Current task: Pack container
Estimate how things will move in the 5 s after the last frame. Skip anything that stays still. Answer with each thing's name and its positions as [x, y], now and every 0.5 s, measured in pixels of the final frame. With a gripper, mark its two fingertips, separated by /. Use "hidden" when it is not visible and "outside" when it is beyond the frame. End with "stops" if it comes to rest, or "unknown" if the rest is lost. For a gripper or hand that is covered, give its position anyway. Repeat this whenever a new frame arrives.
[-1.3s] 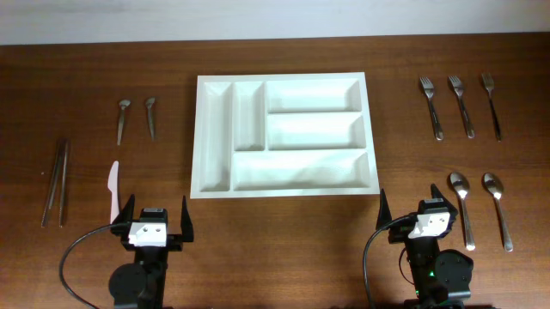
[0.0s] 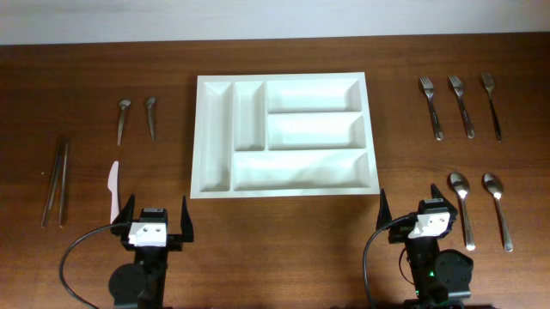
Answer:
robot's right gripper: [384, 192]/[429, 186] [384, 192]/[429, 186] [384, 192]/[429, 186] [383, 192]/[429, 186] [407, 176]/[459, 176] [437, 102]/[493, 100] [431, 101]/[473, 97] [422, 94]/[460, 89] [411, 108]/[446, 104] [410, 100]/[445, 97] [411, 104]/[445, 102]

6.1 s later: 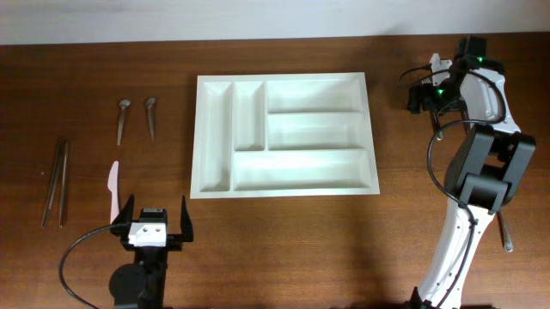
silver fork: [432, 107] [432, 107] [431, 107] [431, 107] [435, 97] [417, 65] [359, 81] [327, 96] [320, 105] [318, 116] [318, 131]
robot's right gripper: [409, 108]/[443, 106] [416, 107]/[439, 105] [425, 106]/[433, 106] [428, 106]/[429, 106] [433, 95]/[433, 95] [405, 57]/[405, 57] [343, 76]/[343, 76] [317, 100]/[317, 99] [319, 106]/[319, 106] [316, 121]/[316, 121] [315, 135]/[315, 134]

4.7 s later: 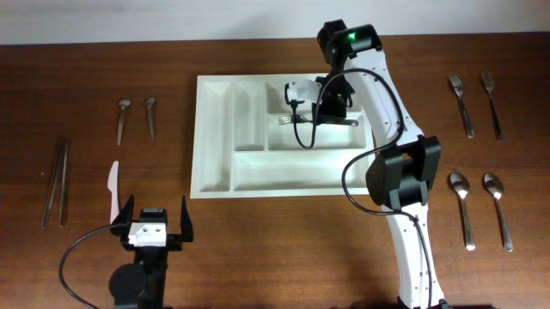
silver fork: [317, 121] [318, 137] stops
robot's right gripper: [315, 124]/[315, 124] [316, 141]/[316, 136] [310, 138]/[312, 107] [325, 69]/[345, 31] [446, 44]/[495, 34] [466, 78]/[506, 79] [440, 106]/[476, 104] [439, 112]/[474, 110] [444, 112]/[477, 110] [457, 109]/[466, 108] [455, 107]/[468, 106]

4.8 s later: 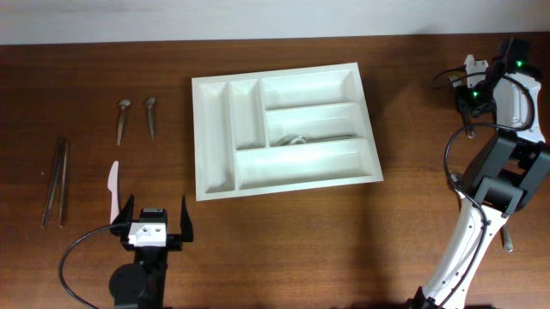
silver fork: [462, 106] [462, 106] [460, 106] [455, 98] [444, 80] [404, 90] [357, 107] [318, 121] [315, 127] stops
robot's right gripper: [457, 108]/[466, 107] [454, 106]/[468, 105] [453, 108]/[465, 107] [458, 106]/[458, 106] [444, 81]/[444, 81] [367, 75]/[367, 75] [310, 97]/[310, 97] [319, 126]/[319, 126] [318, 130]/[318, 127] [320, 137]/[319, 109] [379, 69]/[409, 37]

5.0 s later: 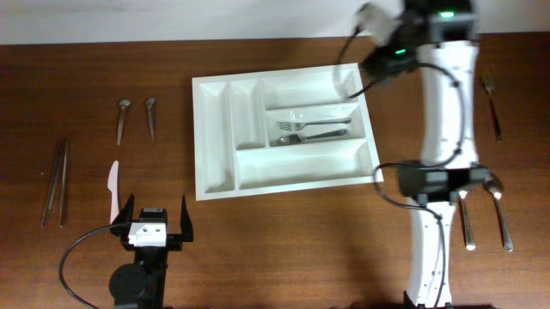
thin dark metal fork: [492, 104] [492, 104] [492, 104] [492, 104] [492, 104] [492, 104] [492, 104] [492, 104] [490, 106] [486, 95] [481, 84]
robot's right gripper: [379, 69]/[409, 37] [481, 48]/[531, 42] [490, 57]/[534, 53] [481, 82]/[520, 83] [477, 91]/[515, 94] [471, 107]/[507, 110] [475, 114]/[509, 119] [477, 119]/[502, 119] [485, 119]/[493, 119] stops

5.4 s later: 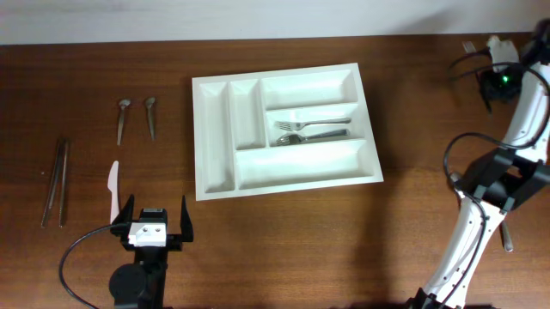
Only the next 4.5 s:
thin dark metal fork: [478, 76] [394, 76] [326, 78] [318, 81] [302, 97] [301, 112] [309, 115] [313, 114] [314, 121] [316, 133]
robot's right gripper: [479, 88]/[479, 88] [394, 79]/[395, 79] [336, 86]/[337, 85] [334, 86]/[334, 86] [314, 103]/[314, 103] [317, 113]/[317, 113] [325, 128]/[326, 128] [336, 120]/[336, 120] [334, 120]/[334, 119] [332, 129]/[336, 111]

